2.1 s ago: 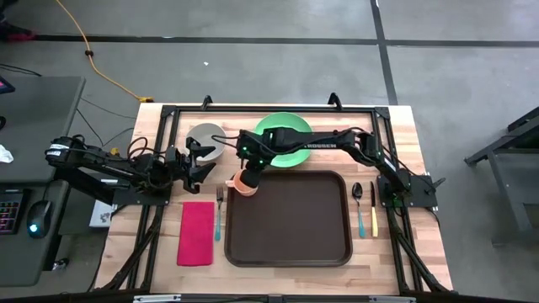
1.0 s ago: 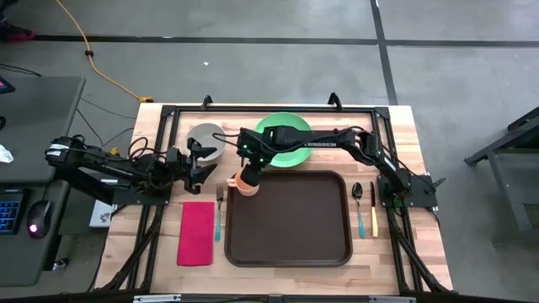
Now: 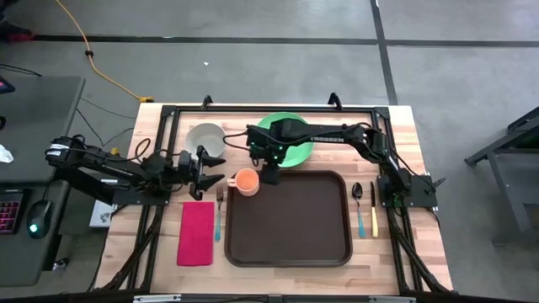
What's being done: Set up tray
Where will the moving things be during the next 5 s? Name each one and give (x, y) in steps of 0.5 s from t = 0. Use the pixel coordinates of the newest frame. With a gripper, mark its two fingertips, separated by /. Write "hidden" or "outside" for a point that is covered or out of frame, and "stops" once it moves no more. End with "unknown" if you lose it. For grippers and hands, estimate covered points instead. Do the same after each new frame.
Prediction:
robot's left gripper: (226, 162)/(224, 177) (228, 163)/(227, 178) (227, 161)/(227, 175) (228, 162)/(228, 176) (227, 159)/(228, 173) (228, 164)/(230, 177) (230, 175)/(229, 189) (226, 175)/(224, 190) (216, 172)/(214, 188) stops
robot's right gripper: (268, 173)/(269, 166) (272, 161)/(273, 153) (285, 144)/(287, 137) (295, 149)/(295, 142) (309, 156)/(308, 148) (303, 153)/(303, 146) (303, 153)/(303, 146) (303, 155)/(302, 148) (303, 157)/(302, 150) (304, 160)/(302, 154) (307, 161)/(306, 155)

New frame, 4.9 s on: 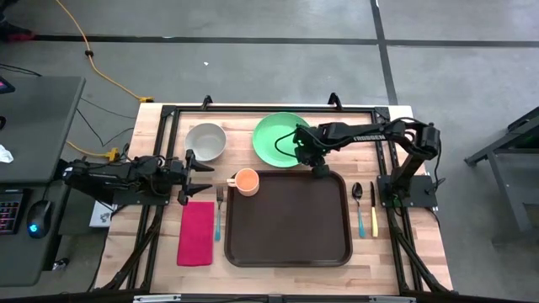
green plate: (283, 140) (283, 140) (282, 139) (286, 134) (289, 134) (291, 141) (294, 156) (297, 171) (295, 181) (292, 191) (290, 200)
robot's right gripper: (309, 162)/(307, 155) (306, 163)/(304, 157) (301, 161)/(300, 157) (300, 159)/(300, 159) (300, 159)/(300, 159) (297, 161)/(297, 161) (300, 173)/(300, 173) (304, 199)/(304, 199) (304, 218)/(304, 218) (294, 231)/(294, 231) (286, 238)/(286, 238)

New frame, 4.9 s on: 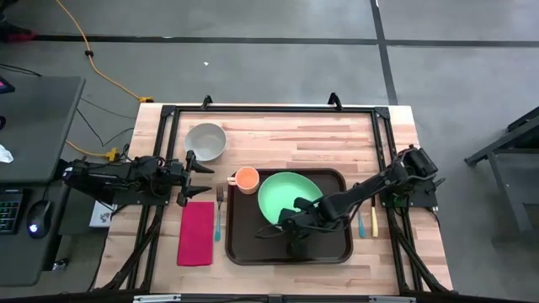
green plate: (291, 199) (289, 205) (286, 210) (286, 215) stops
robot's right gripper: (287, 236)/(287, 236) (284, 241)/(284, 241) (281, 247)/(281, 246) (276, 248)/(277, 243) (272, 245)/(273, 240) (282, 211)/(283, 206) (312, 186)/(313, 181) (333, 165)/(334, 160) (349, 154)/(351, 149) (353, 158)/(355, 153) (348, 169)/(349, 165)

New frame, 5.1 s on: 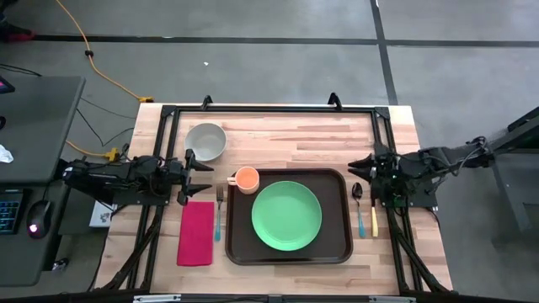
robot's left gripper: (214, 171)/(211, 187) (210, 154)/(210, 168) (206, 153)/(208, 167) (203, 153)/(208, 167) (202, 151)/(209, 166) (202, 145)/(208, 157) (204, 148)/(210, 159) (208, 153)/(213, 164) stops
robot's right gripper: (346, 171)/(347, 167) (339, 178)/(340, 174) (335, 183)/(335, 180) stops

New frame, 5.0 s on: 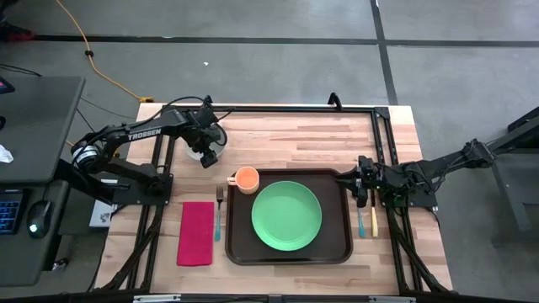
grey bowl: (205, 142) (205, 142) (205, 142) (205, 142) (205, 142) (205, 142) (204, 142) (203, 138) (202, 127) (205, 114) (220, 119)
robot's left gripper: (209, 151)/(215, 161) (212, 149)/(217, 160) (213, 152)/(218, 163) (213, 151)/(218, 163) (214, 153)/(220, 164) (215, 153)/(221, 163) (216, 154)/(220, 161) (214, 156)/(214, 157) (212, 144)/(212, 144) (216, 128)/(216, 128) (225, 141)/(225, 141)

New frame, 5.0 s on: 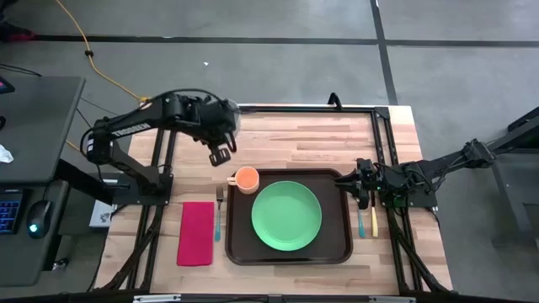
grey bowl: (220, 119) (234, 140) (252, 153) (265, 166) (273, 178) (281, 184) (287, 191) (292, 202) (294, 205) stops
robot's left gripper: (225, 141)/(225, 141) (236, 164)/(236, 164) (253, 179)/(253, 179) (256, 194)/(256, 195) (269, 203)/(269, 203) (280, 208)/(280, 208) (285, 214)/(285, 214) (288, 226)/(288, 226) stops

